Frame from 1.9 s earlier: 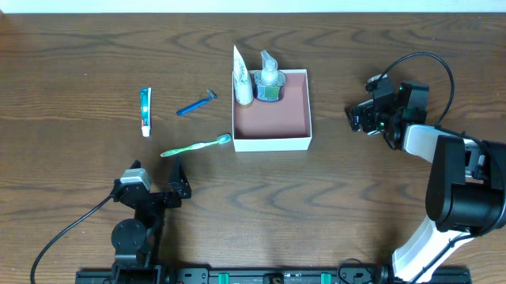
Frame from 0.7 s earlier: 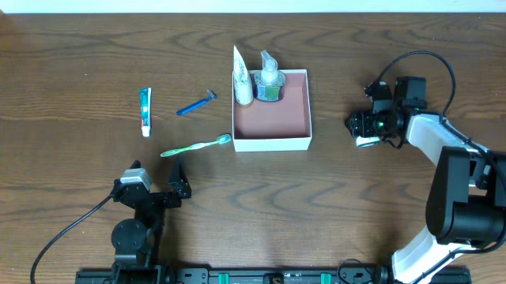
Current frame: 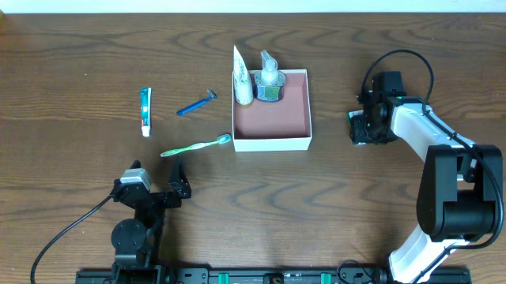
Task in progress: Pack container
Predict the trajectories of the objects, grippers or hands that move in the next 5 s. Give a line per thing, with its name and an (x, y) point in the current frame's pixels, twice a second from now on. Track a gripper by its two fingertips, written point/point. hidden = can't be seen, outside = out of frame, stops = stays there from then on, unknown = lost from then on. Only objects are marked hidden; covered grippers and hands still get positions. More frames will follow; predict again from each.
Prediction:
green and white soap box: (361, 128) (357, 114) (314, 89) (295, 81) (291, 86) (288, 90) (288, 93) (288, 96) (288, 99) (289, 102) (289, 105)
robot's right gripper: (354, 136)/(373, 135) (351, 121)/(370, 120) (304, 88)/(324, 87) (287, 88)/(308, 90) (289, 95)/(309, 98) (279, 98)/(298, 100) (277, 104)/(296, 106) (280, 105)/(299, 108) (278, 102)/(301, 105) (276, 97)/(300, 99) (290, 74)/(328, 76)

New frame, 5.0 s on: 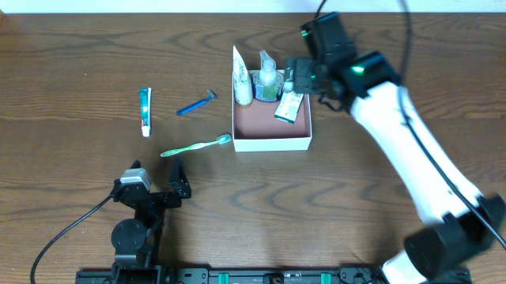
teal toothpaste tube: (145, 112) (145, 112) (145, 112) hidden hidden (145, 112) (145, 112) (145, 112) (144, 111) (139, 103) (159, 67)
robot's left gripper: (139, 163)/(179, 161) (139, 163)/(179, 161) (140, 163)/(180, 162) (136, 150)/(179, 144) (154, 120)/(194, 118) (115, 117)/(152, 106) (123, 116)/(158, 111) (129, 115)/(157, 111) (141, 115)/(147, 114) (138, 106)/(140, 106) (162, 81)/(164, 81)
robot's right gripper: (290, 74)/(328, 76) (388, 63)/(430, 81) (422, 71)/(462, 95) stops

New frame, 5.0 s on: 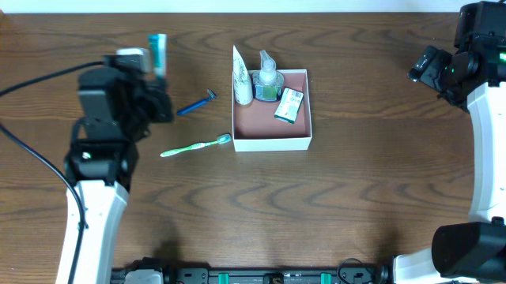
teal toothpaste tube: (159, 67) (252, 99) (273, 110) (280, 120) (279, 124) hidden hidden (263, 134) stops
robot's left gripper: (162, 81)/(164, 81) (248, 114)/(249, 115) (273, 116)/(274, 117) (273, 121)/(273, 122) (271, 113)/(272, 130) (269, 91)/(276, 132) (193, 114)/(231, 139) (161, 127)/(199, 127) (170, 128)/(203, 142) (178, 121)/(200, 148) (184, 122)/(204, 150)

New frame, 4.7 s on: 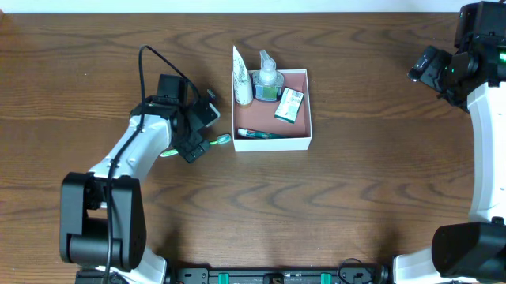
green toothbrush: (196, 146) (196, 146) (196, 146) (198, 148) (198, 142) (188, 133) (196, 104) (245, 109) (271, 114) (273, 116) (272, 121)
robot's left gripper: (180, 121)/(201, 149) (186, 126)/(204, 152) (191, 134)/(202, 150) (199, 146)/(200, 147) (199, 140)/(200, 141) (189, 138)/(190, 138) (185, 97)/(186, 97) (263, 107)/(263, 107) (273, 117)/(273, 117) (277, 103)/(279, 121) (269, 66)/(285, 102)

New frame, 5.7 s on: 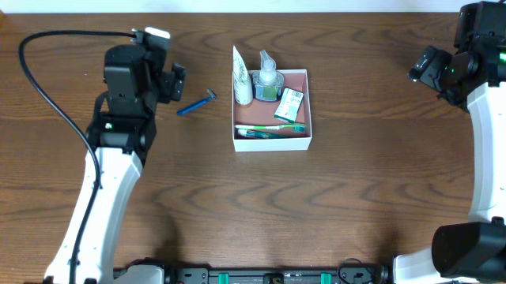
blue razor: (197, 103) (197, 103) (197, 103) (197, 103) (197, 103) (197, 103) (199, 105) (204, 106) (207, 106) (219, 90) (237, 72)
robot's left gripper: (127, 49)/(174, 63) (155, 74)/(192, 87) (167, 92)/(199, 107) (173, 102)/(203, 117) (179, 94)/(206, 111) (184, 94)/(206, 109) (192, 104)/(199, 109) (196, 113)/(202, 117) (199, 116)/(200, 117) (189, 68)/(190, 68) (232, 86)/(233, 87)

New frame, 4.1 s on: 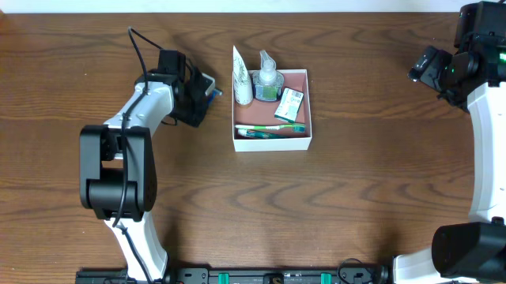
blue razor: (206, 104) (224, 85) (246, 81) (271, 108) (266, 118) hidden (263, 131) stops
robot's left gripper: (199, 113)/(200, 113) (185, 54)/(186, 55) (250, 96)/(250, 97) (256, 115)/(256, 116) (252, 109)/(258, 129) (270, 111)/(276, 138) (241, 95)/(269, 138) (173, 166)/(206, 207) (137, 195)/(188, 218) (101, 174)/(155, 173) (129, 148)/(178, 155)

